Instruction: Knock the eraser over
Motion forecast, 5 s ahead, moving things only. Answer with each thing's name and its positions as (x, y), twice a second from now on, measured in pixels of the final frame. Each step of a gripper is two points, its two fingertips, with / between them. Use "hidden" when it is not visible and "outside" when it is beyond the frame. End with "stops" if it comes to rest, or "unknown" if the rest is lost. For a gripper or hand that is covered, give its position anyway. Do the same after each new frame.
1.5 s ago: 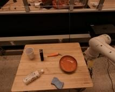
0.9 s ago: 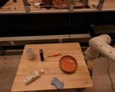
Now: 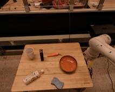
robot's right gripper: (89, 66)/(85, 53) (87, 64)/(83, 52) (85, 63)/(82, 50) (84, 61)/(80, 49) (83, 60)/(79, 48) (82, 58)/(77, 47) (81, 57)/(76, 46) (80, 56)/(75, 45) (79, 55)/(74, 44) (78, 54)/(73, 44) (77, 53)/(71, 43)

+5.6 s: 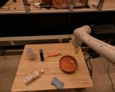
robot's right gripper: (76, 52)/(70, 42) (74, 52)/(68, 42) (73, 51)/(67, 41) (71, 51)/(65, 41) (70, 50)/(64, 41) (68, 50)/(62, 41) (66, 50)/(60, 41) (65, 50)/(59, 41) (63, 50)/(57, 41) (62, 50)/(56, 41) (61, 50)/(55, 41)

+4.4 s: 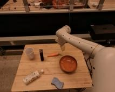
robot's right gripper: (62, 50)/(56, 41) (61, 50)/(55, 41) (61, 50)/(54, 42) (60, 50)/(53, 42) (59, 51)/(53, 42) (59, 51)/(52, 43) (57, 51)/(52, 44) (55, 49)/(53, 46) (54, 48)/(53, 47) (53, 48)/(52, 47) (53, 49)/(51, 47)

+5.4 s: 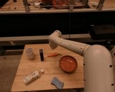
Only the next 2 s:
robot's right gripper: (52, 49)/(51, 47) (52, 49)/(50, 48) (51, 49)/(50, 48) (51, 50)/(49, 48) (50, 50)/(49, 49)

